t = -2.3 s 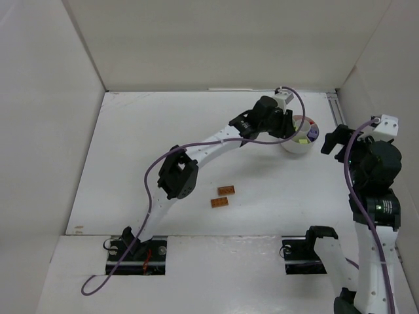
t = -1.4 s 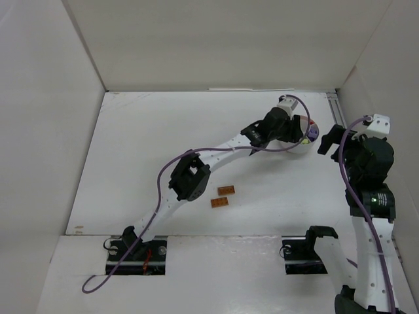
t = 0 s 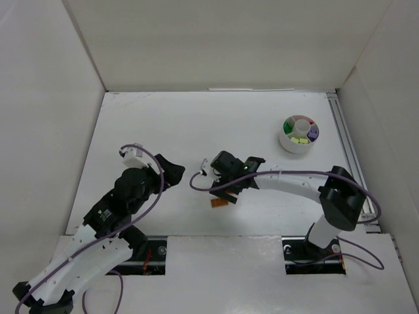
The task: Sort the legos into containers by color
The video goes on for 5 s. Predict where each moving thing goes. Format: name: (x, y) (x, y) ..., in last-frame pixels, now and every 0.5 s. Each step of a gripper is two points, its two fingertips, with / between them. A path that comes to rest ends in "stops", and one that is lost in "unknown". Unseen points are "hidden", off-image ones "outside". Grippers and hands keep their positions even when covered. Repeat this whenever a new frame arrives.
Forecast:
robot's left gripper: (164, 175)/(184, 167) (160, 180)/(181, 171) (160, 180)/(181, 171) (160, 180)/(181, 171) (160, 178)/(181, 168) (171, 174)/(193, 167) (174, 173)/(196, 166) (179, 175)/(200, 169) (188, 187)/(208, 183) (173, 190)/(194, 182) (171, 190)/(192, 181)
robot's right gripper: (229, 196)/(236, 177) (231, 195)/(236, 177) (222, 194)/(223, 182) (223, 188)/(224, 182) (265, 125)/(271, 121) (297, 112)/(305, 111) (299, 115)/(306, 114) (295, 122)/(308, 121) (250, 135)/(267, 122) (213, 203)/(222, 184) (215, 213)/(224, 194)

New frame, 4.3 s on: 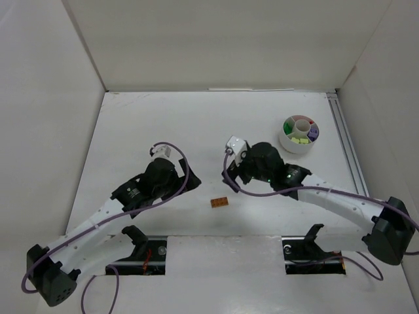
orange lego brick: (219, 202) hidden hidden hidden (272, 135) hidden hidden (274, 128) stops
round white divided container: (299, 134) (299, 134) (299, 134) (299, 134) (299, 134) (299, 134) (304, 136) (309, 137) stops
robot's left gripper: (179, 189)/(200, 181) (171, 190)/(192, 181) (169, 190)/(190, 180) (169, 189)/(190, 179) (170, 177)/(192, 169) (170, 171)/(192, 163) (168, 165)/(189, 158) (167, 162)/(188, 155) stops
robot's right gripper: (222, 180)/(234, 162) (215, 216)/(223, 196) (213, 205)/(218, 196) (218, 195)/(221, 191) (271, 128)/(275, 126) (252, 136)/(265, 132) (252, 134)/(267, 138) (273, 129)/(287, 136) (270, 125)/(284, 133) (272, 122)/(282, 129) (275, 125)/(280, 128)

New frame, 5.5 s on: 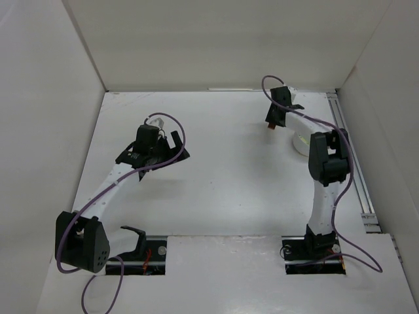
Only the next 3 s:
robot's left gripper: (168, 161)/(188, 155) (169, 159)/(189, 152) (169, 159)/(189, 152) (169, 159)/(189, 152) (169, 159)/(189, 152) (168, 159)/(188, 152) (152, 147)/(173, 139)
robot's right gripper: (272, 120)/(278, 122) (305, 104)/(312, 106) (320, 115)/(327, 118) (322, 121)/(328, 124) (316, 124)/(327, 129) (313, 111)/(335, 120) (284, 142)/(306, 144)

